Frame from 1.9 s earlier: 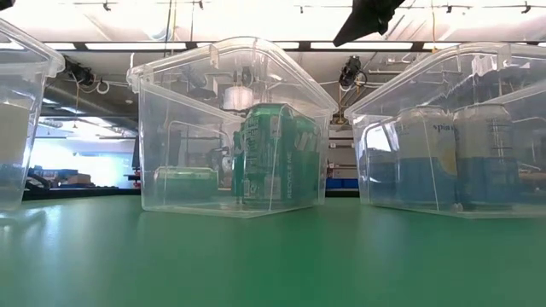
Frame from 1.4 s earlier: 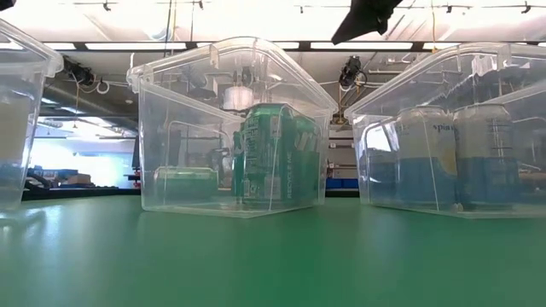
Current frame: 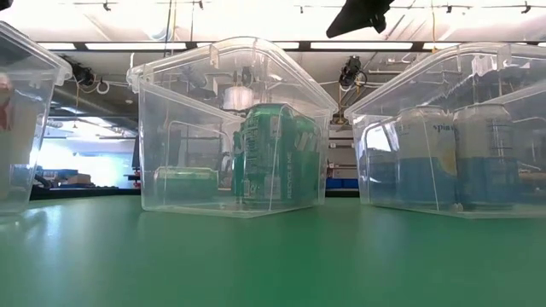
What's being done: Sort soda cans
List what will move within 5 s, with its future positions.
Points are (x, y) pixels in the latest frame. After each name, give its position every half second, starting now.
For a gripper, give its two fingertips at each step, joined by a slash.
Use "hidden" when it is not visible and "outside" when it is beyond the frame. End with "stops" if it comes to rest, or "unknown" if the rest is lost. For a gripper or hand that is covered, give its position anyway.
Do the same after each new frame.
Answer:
silver Diet Coke can: hidden hidden hidden hidden hidden (307, 84) (341, 45) (350, 35) (351, 34) (301, 35) (254, 78)
green Sprite can: (270, 156) (270, 156) (270, 156) (270, 156) (270, 156) (270, 156) (273, 157) (285, 160) (299, 164) stops
green Sprite can: (251, 163) (251, 163) (251, 163) (251, 163) (251, 163) (251, 163) (252, 163) (260, 165) (269, 167) stops
clear plastic bin: (233, 130) (233, 130) (233, 130) (233, 130) (233, 130) (233, 130) (236, 131) (251, 138) (270, 147) stops
robot's left gripper: outside (6, 93)/outside (30, 55)/outside (25, 11)/(15, 2) outside outside (195, 31)/(194, 30) (281, 77)/(281, 77) (293, 38)/(293, 38) outside outside
robot's right gripper: (328, 33)/(328, 33) (327, 33)/(327, 33) (303, 69)/(306, 71) (285, 126)/(297, 131) (280, 151)/(294, 155) (288, 82)/(298, 91) (339, 6)/(346, 20) (347, 14)/(354, 26) (348, 5)/(352, 21) outside (241, 56)/(247, 86)

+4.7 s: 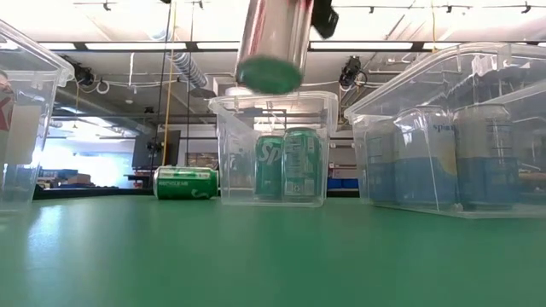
silver Diet Coke can: (276, 36) (239, 106) (224, 113) (214, 103) (205, 114) (195, 130) (189, 139) (189, 139) (189, 139) (192, 139) (196, 138)
robot's left gripper: outside outside outside outside outside outside outside outside outside (192, 81)/(160, 23) (216, 93)/(187, 36)
robot's right gripper: outside/(267, 17) (220, 72)/(231, 98) (222, 65)/(233, 97) outside/(214, 43) (163, 80)/(193, 110) outside/(201, 55) (290, 6)/(290, 8) (292, 62)/(292, 62) outside outside outside

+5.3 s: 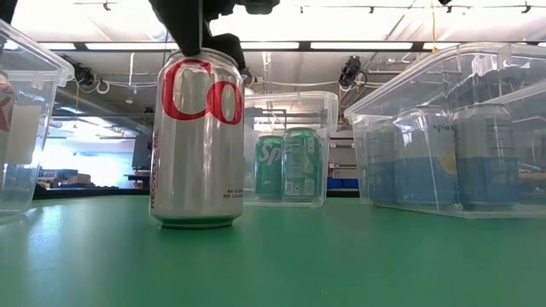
silver Diet Coke can: (198, 138) (206, 122) (195, 94) (114, 20) hidden hidden hidden (8, 136) (7, 136) (11, 138) (12, 139)
robot's left gripper: (217, 103)/(188, 51) (217, 125)/(187, 78) (223, 76)/(199, 34) outside outside outside outside outside outside outside outside
robot's right gripper: outside (361, 16)/(361, 16) (358, 13)/(358, 13) (358, 13)/(358, 13) (355, 7)/(355, 7) (351, 11)/(351, 11) (351, 10)/(351, 10) (350, 8)/(350, 8) (348, 5)/(348, 5) stops

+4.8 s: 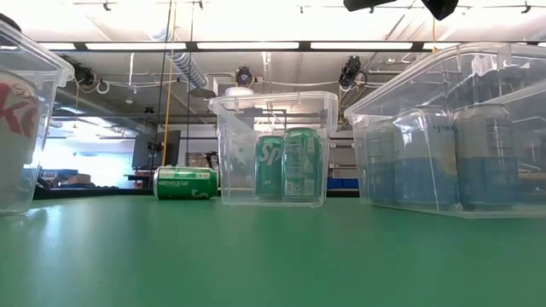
robot's left gripper: outside outside outside (171, 37)/(169, 33) (209, 81)/(209, 81) (213, 113)/(213, 113) (200, 145)/(201, 144) (206, 150)/(209, 147) (196, 160)/(196, 157) (190, 172)/(188, 170) (198, 179)/(197, 177)
robot's right gripper: (347, 4)/(347, 4) (338, 7)/(338, 7) (337, 7)/(337, 7) (332, 12)/(332, 12) (321, 25)/(321, 25) (319, 29)/(319, 29) (321, 33)/(321, 33) (322, 33)/(322, 33) (322, 33)/(322, 33) (321, 34)/(321, 34) (318, 37)/(318, 37)

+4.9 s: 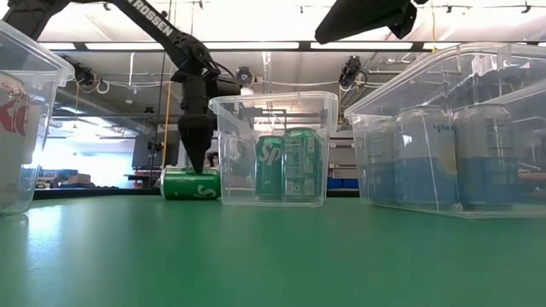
green Sprite can: (192, 183) (158, 182) (140, 182) (123, 181) (136, 180) (154, 179) (151, 179) (150, 179) (159, 180) (159, 177) (182, 142)
green Sprite can: (302, 165) (302, 165) (307, 165) (311, 165) stops
clear plastic bin: (274, 148) (274, 148) (285, 148) (296, 147) stops
robot's left gripper: (199, 176)/(198, 173) (166, 181)/(164, 175) (153, 178)/(142, 166) (145, 177)/(118, 162) (161, 180)/(124, 155) (192, 174)/(150, 143) (215, 92)/(194, 69) outside outside outside outside
robot's right gripper: (318, 37)/(318, 37) (318, 38)/(318, 38) (334, 11)/(335, 12) outside outside outside outside outside (178, 65)/(225, 103) (159, 170)/(215, 179) (203, 87)/(234, 114)

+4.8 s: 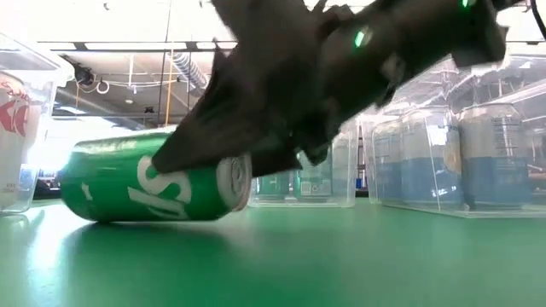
green Sprite can: (155, 175) (222, 93) (286, 48) (302, 101) (290, 123) (282, 148) (278, 165) stops
clear plastic bin: (300, 147) (300, 147) (300, 147) (300, 147) (300, 147) (302, 148) (304, 148) (304, 148) (302, 149) (298, 153) (295, 158)
robot's right gripper: (162, 157)/(205, 172) outside/(270, 7) (296, 32)/(300, 41) (317, 86)/(311, 91) (303, 109)/(296, 107) (296, 129)/(289, 127) (276, 127)/(274, 123) (271, 89)/(271, 90) (283, 74)/(283, 74) (276, 114)/(276, 114) (278, 111)/(278, 111)

